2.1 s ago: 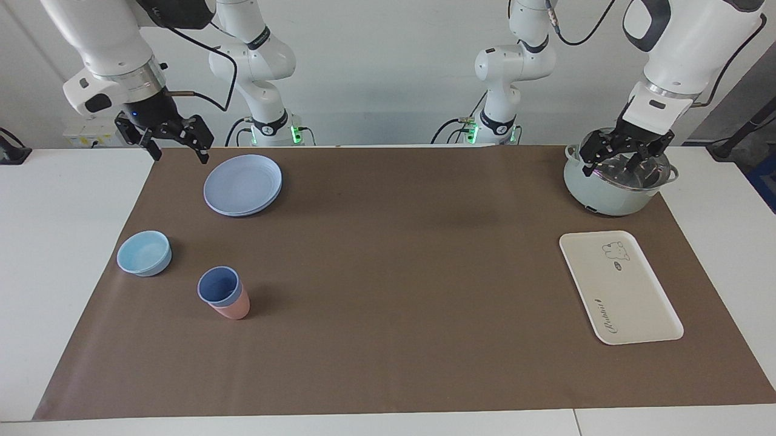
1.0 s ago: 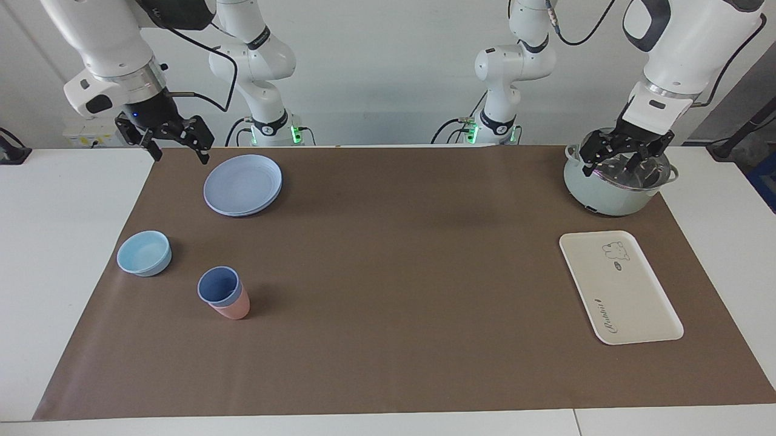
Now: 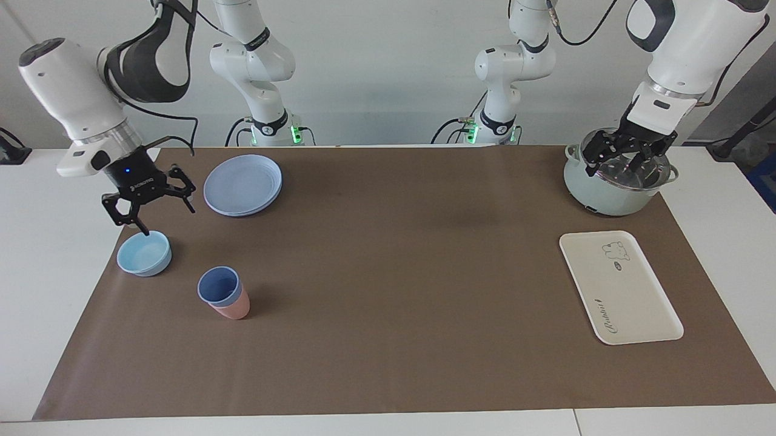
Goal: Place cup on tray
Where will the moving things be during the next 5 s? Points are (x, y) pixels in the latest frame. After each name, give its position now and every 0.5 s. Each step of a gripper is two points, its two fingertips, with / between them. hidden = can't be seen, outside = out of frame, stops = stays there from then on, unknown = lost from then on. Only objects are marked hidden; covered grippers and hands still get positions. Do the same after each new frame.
robot's right gripper: (149, 232)/(192, 212) (158, 273)/(191, 245) (182, 294)/(210, 265) (190, 305)/(218, 275) (201, 309)/(228, 279) (205, 311)/(233, 281) (211, 313)/(239, 283) (220, 314)/(248, 283) stops

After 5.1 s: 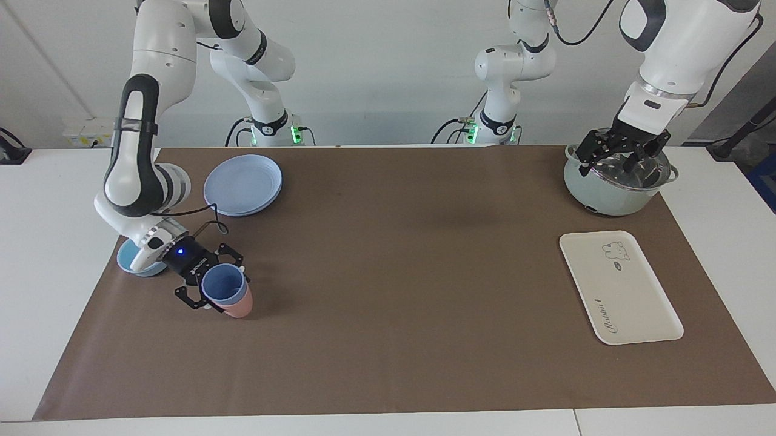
blue cup: (227, 288) (246, 248) (315, 224) (376, 202) (383, 202) (386, 203) (421, 210) (457, 217) (534, 230) (617, 246) (636, 262)
pink cup: (232, 296) (243, 256) (303, 232) (357, 211) (364, 212) (364, 212) (364, 211) (364, 211) (354, 220) (308, 246) (249, 282)
robot's left gripper: (585, 173)/(626, 170) (562, 170)/(598, 173) (516, 178)/(542, 189) (434, 208)/(458, 219) (398, 204)/(422, 215) (400, 209)/(407, 212) (403, 208)/(405, 209) (440, 206)/(442, 207) (564, 233)/(566, 234) (646, 245)/(648, 245) (661, 257)/(663, 257)
robot's right gripper: (225, 308)/(249, 280) (244, 266)/(271, 238) (325, 237)/(346, 210) (367, 227)/(382, 201) (369, 227)/(384, 202) (369, 228)/(383, 203) (369, 229)/(384, 203) (369, 230)/(383, 204) (360, 236)/(376, 211) (305, 272)/(330, 243) (241, 302)/(270, 272)

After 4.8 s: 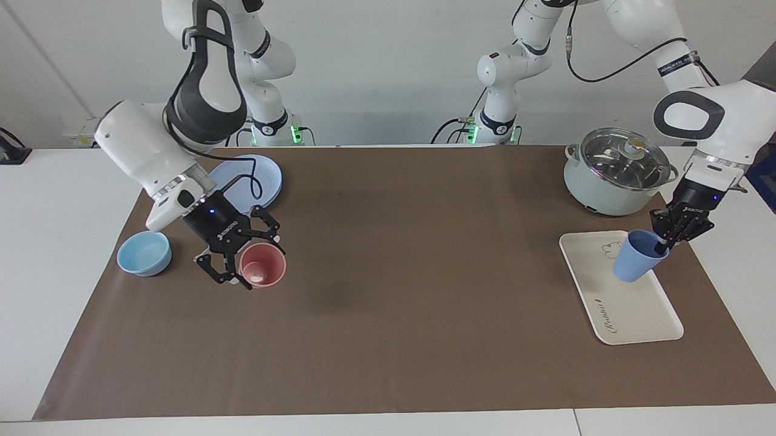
blue cup: (639, 256) (632, 266) stops
pink cup: (261, 265) (240, 296) (233, 303) (231, 298) stops
robot's left gripper: (659, 252)/(662, 252) (649, 266)/(651, 266) (647, 266)/(652, 267) (643, 263)/(673, 266) (634, 245)/(671, 247) (590, 212)/(630, 212) (585, 171)/(626, 169) (586, 171)/(626, 169) (592, 181)/(633, 178) stops
robot's right gripper: (255, 287)/(285, 257) (236, 318)/(263, 288) (223, 319)/(247, 289) (223, 315)/(247, 286) (225, 315)/(248, 287) (222, 315)/(249, 284) (216, 309)/(244, 276) (199, 272)/(228, 236) (201, 252)/(238, 223) (182, 230)/(227, 218) (166, 191)/(209, 189)

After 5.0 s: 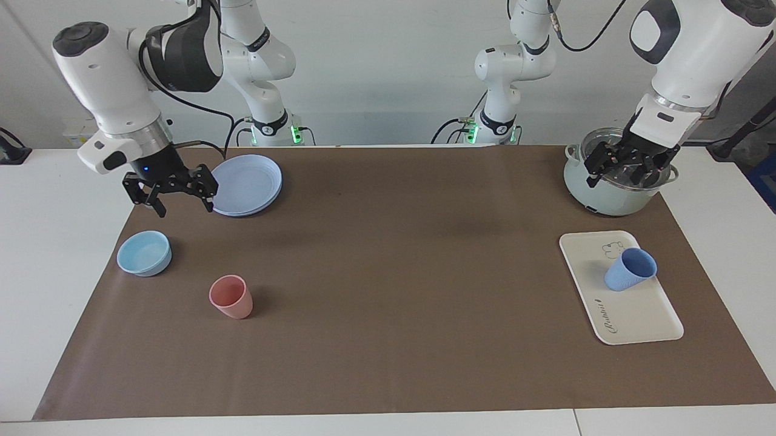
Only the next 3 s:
robot's left gripper: (593, 184)/(634, 181) (593, 184)/(633, 181) (594, 184)/(635, 181) (604, 178)/(647, 174) (603, 173)/(645, 169) stops
robot's right gripper: (166, 192)/(209, 191) (147, 149)/(193, 149) (149, 151)/(195, 151) stops

